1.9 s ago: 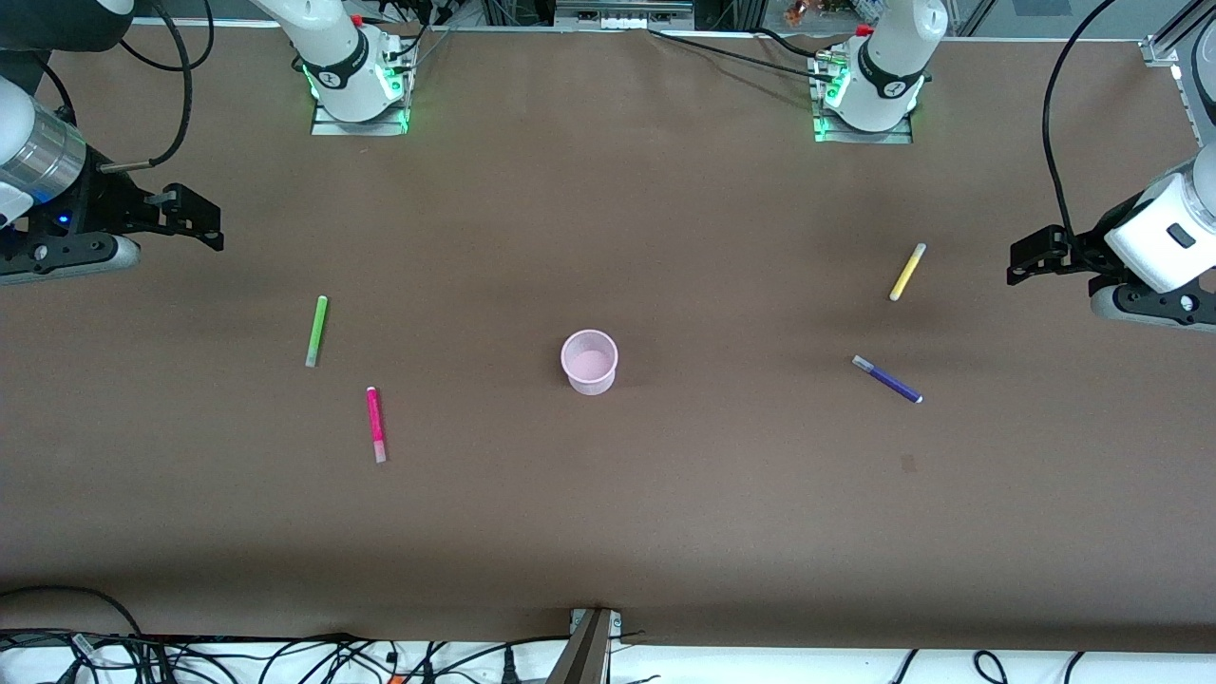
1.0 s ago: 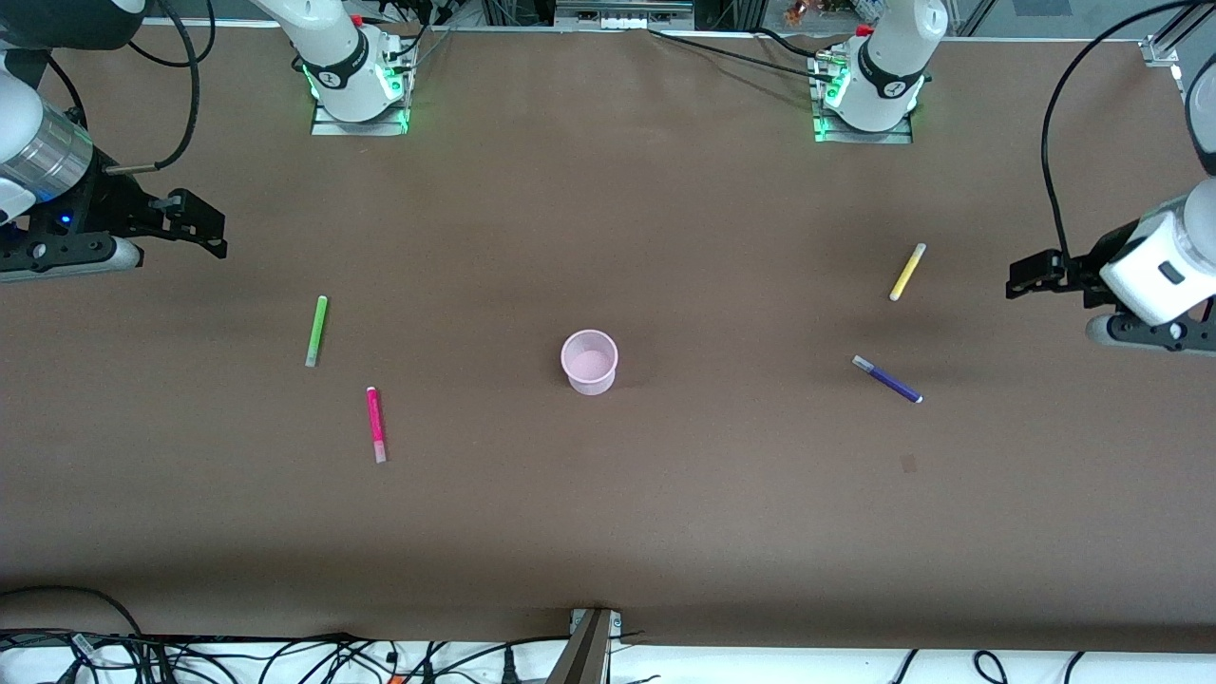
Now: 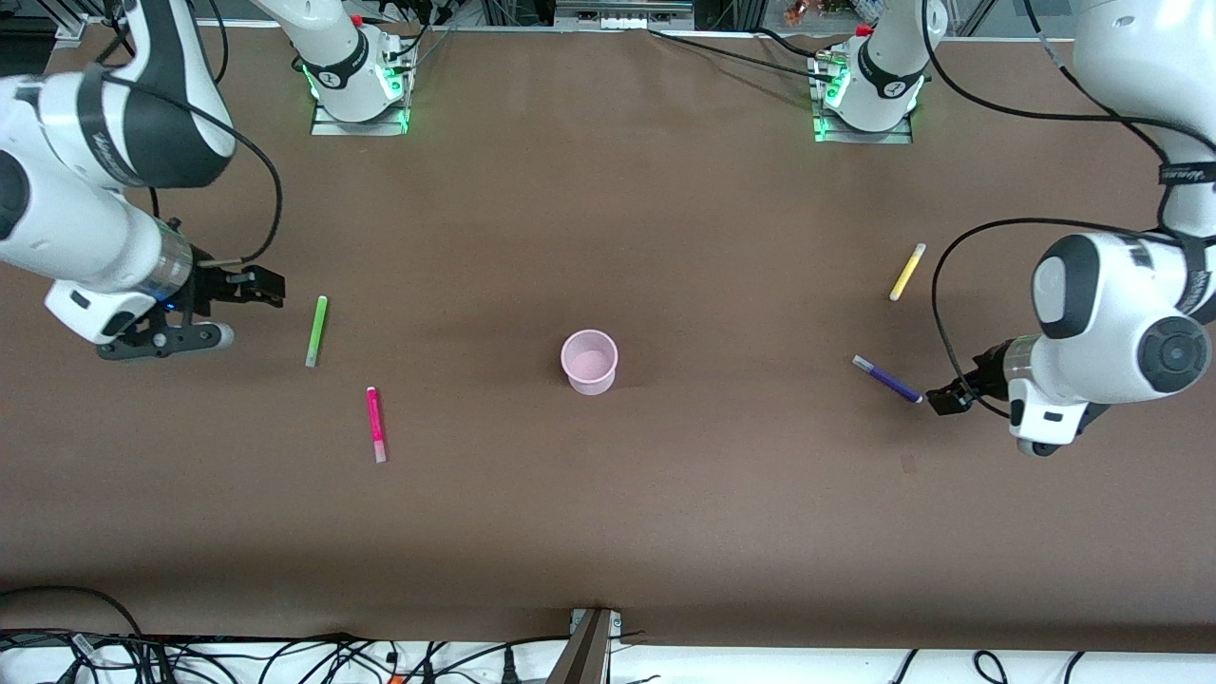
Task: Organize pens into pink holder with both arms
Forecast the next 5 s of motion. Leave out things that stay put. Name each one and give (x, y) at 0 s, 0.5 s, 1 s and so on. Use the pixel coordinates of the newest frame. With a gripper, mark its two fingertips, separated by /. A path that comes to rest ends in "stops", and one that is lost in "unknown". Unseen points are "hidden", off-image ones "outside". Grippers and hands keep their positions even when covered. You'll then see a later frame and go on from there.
pink pen: (376, 424) (376, 424) (376, 424) (376, 424) (376, 424) (371, 428) (373, 422) (358, 389) (345, 352) (335, 316) (327, 287)
purple pen: (887, 380) (887, 380) (885, 381) (879, 384) (872, 386) (832, 389) (745, 388) (675, 394) (646, 385) (627, 372) (609, 362)
robot's left gripper: (930, 397)/(973, 364) (899, 405)/(934, 371) (893, 401)/(918, 375) (886, 402)/(909, 378) (886, 396)/(893, 390) (844, 405)/(850, 397) (751, 401)/(755, 391) (681, 408)/(685, 399) (636, 393)/(641, 385) (622, 374)/(628, 367) (620, 373)/(627, 366)
robot's right gripper: (212, 311)/(277, 303) (302, 363)/(358, 357) (353, 390)/(403, 386) (338, 395)/(379, 392) (353, 402)/(388, 398) (363, 404)/(373, 403) (367, 398)/(376, 398) (359, 362)/(369, 362) (325, 298)/(336, 299) (323, 253)/(334, 255) (322, 253)/(333, 254)

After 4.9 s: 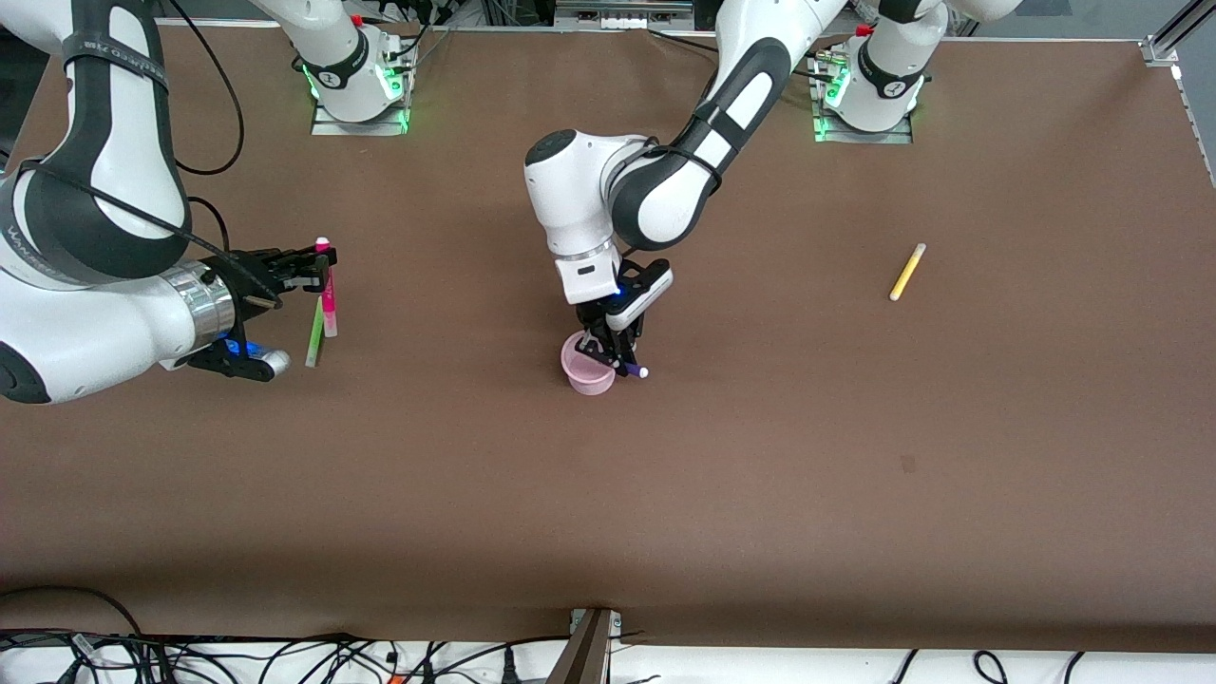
pink pen: (327, 287) (327, 287) (338, 283) (425, 299) (499, 323) (573, 347) (603, 351) (606, 346) (598, 348) stops
robot's left gripper: (620, 373)/(627, 366) (613, 385)/(637, 359) (644, 412)/(679, 370) (777, 379)/(824, 333) (943, 346)/(1006, 319) (997, 329)/(1065, 326) (980, 317)/(1046, 320) stops
robot's right gripper: (322, 253)/(333, 254) (322, 252)/(333, 254) (335, 248)/(346, 251) (441, 266)/(450, 273) (568, 309)/(574, 319) (612, 330)/(616, 340) (618, 334)/(622, 344) (625, 332)/(628, 341) (617, 321)/(629, 353) (586, 320)/(609, 369) (457, 344)/(493, 384)

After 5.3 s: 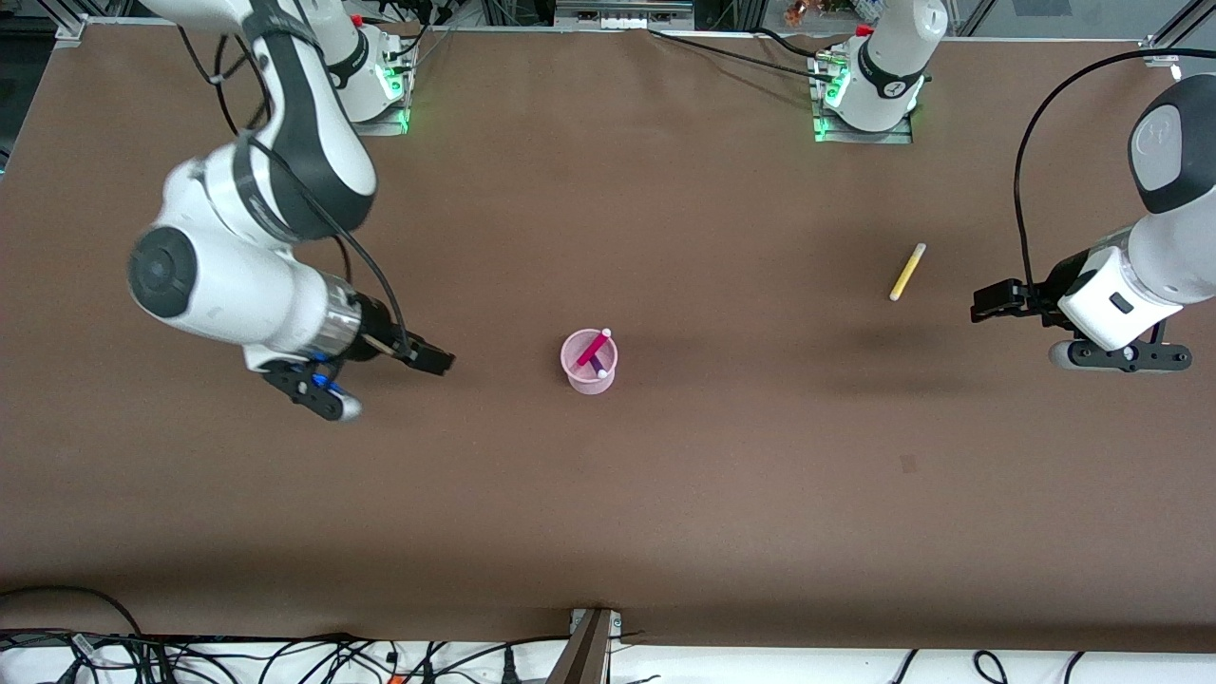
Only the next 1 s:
robot's right gripper: (402, 336)/(449, 363) (280, 284)/(340, 296) (201, 248)/(270, 246)

